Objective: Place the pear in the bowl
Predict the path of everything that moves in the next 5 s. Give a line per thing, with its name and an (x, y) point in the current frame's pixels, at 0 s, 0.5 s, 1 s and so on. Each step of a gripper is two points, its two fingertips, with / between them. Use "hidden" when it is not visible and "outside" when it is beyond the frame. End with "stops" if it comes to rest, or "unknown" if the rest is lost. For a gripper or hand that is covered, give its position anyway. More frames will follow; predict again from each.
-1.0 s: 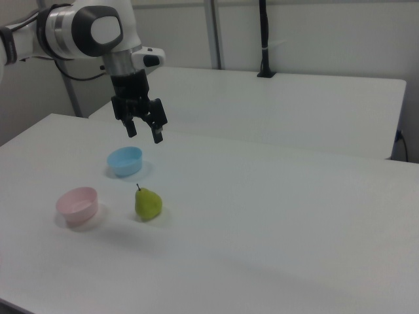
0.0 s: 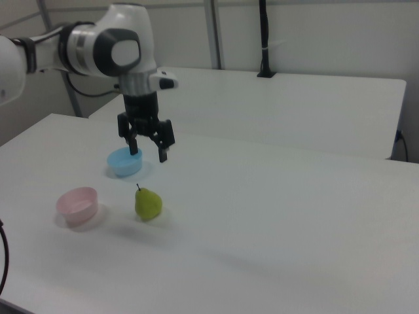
green pear: (148, 203) (148, 203) (149, 203) (150, 203) (149, 200) (125, 179) (101, 158) (91, 167) (85, 187) (81, 199) (81, 199)
gripper: (163, 161)/(136, 154) (161, 184)/(135, 179) (157, 198)/(131, 193) (160, 210)/(136, 208) (158, 209)/(141, 208) (151, 171)/(132, 170) (114, 161)/(96, 160) (88, 173)/(69, 173) (84, 200)/(65, 202) (92, 193)/(65, 195) (110, 155)/(83, 155)

